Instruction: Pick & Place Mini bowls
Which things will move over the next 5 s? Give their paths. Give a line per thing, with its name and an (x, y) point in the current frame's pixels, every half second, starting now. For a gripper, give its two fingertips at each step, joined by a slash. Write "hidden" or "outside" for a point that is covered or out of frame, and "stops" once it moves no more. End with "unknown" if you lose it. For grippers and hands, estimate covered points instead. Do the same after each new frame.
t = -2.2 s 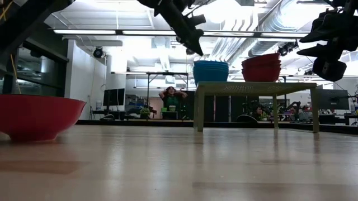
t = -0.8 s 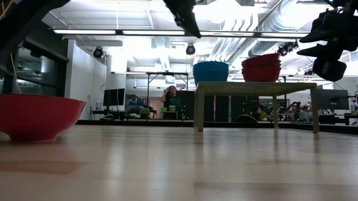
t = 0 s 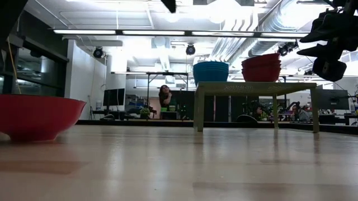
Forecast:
red bowl with patterned interior: (35, 117) (35, 117) (35, 117) (35, 117) (35, 117) (35, 117) (35, 117) (35, 117) (34, 117) (62, 111) (115, 76)
robot's left gripper: (176, 5)/(176, 5) (150, 9)/(150, 9) (141, 12)/(141, 12) (72, 57)/(72, 57) (42, 81)/(42, 81) (33, 85)/(38, 81) (22, 100)/(31, 93) (14, 115)/(23, 109) (25, 111)/(25, 111) (53, 108)/(53, 108) (109, 79)/(109, 79)

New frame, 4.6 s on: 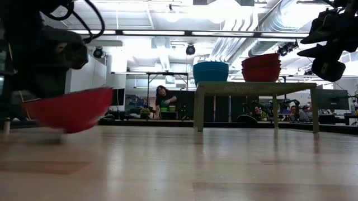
red bowl with patterned interior: (69, 109) (126, 68) (146, 36) (146, 29) (159, 33) (170, 28) (175, 24) (178, 21) (181, 22) (188, 25) (205, 22)
robot's left gripper: (64, 104)/(64, 104) (118, 71)/(118, 71) (137, 40)/(137, 39) (133, 27)/(133, 27) (148, 27)/(148, 27) (159, 18)/(159, 18) (170, 7)/(170, 7) (170, 6)/(170, 6) (170, 5)/(170, 5) (170, 5)/(175, 5) outside
robot's right gripper: (301, 45)/(298, 54) (310, 34)/(306, 45) (280, 28)/(277, 38) (239, 19)/(237, 23) (202, 12)/(206, 19) (179, 13)/(187, 23) (182, 32)/(192, 36) (185, 33)/(195, 38) (189, 36)/(193, 38) stops

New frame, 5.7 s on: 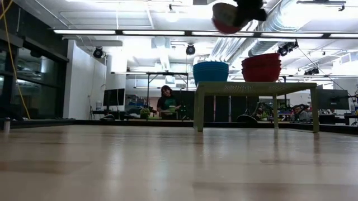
red bowl with patterned interior: (229, 18) (251, 30) (259, 47) (261, 53) (261, 55) (261, 56) stops
robot's left gripper: outside outside (169, 10)/(171, 13) (173, 13)/(175, 13) (174, 12)/(176, 12) (174, 12)/(176, 12) (174, 13)/(176, 12) (169, 21)/(170, 21) (174, 19)/(174, 17) (169, 8)/(169, 4) (135, 4)/outside
robot's right gripper: (232, 30)/(233, 30) (260, 37)/(261, 38) (268, 55)/(269, 56) (272, 59)/(273, 60) (268, 61)/(271, 63) (263, 51)/(270, 56) (269, 48)/(274, 52) (277, 34)/(277, 34) (268, 52)/(268, 52) (267, 46)/(267, 46) (282, 26)/(282, 26)

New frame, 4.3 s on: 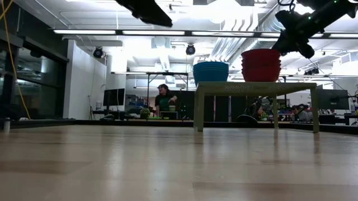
robot's left gripper: (174, 17)/(173, 14) (149, 4)/outside (126, 12)/(126, 3) (113, 29)/(113, 21) (107, 18)/(106, 13) (97, 19)/(96, 15) (98, 33)/(97, 30) (99, 51)/(98, 49) stops
robot's right gripper: (268, 55)/(268, 55) (273, 26)/(273, 26) (296, 21)/(296, 21) (306, 21)/(306, 21) (306, 21)/(306, 21) (308, 17)/(308, 17) (315, 6)/(315, 6) outside (285, 34)/(285, 34) (285, 23)/(285, 23) (289, 9)/(289, 9)

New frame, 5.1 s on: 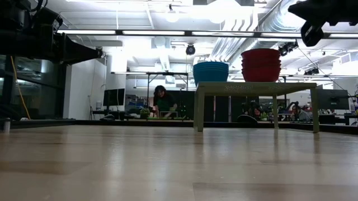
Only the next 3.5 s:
robot's right gripper: (288, 10)/(288, 10) (275, 23)/(275, 23) (272, 32)/(272, 32) (277, 37)/(277, 37) (279, 59)/(279, 59) stops

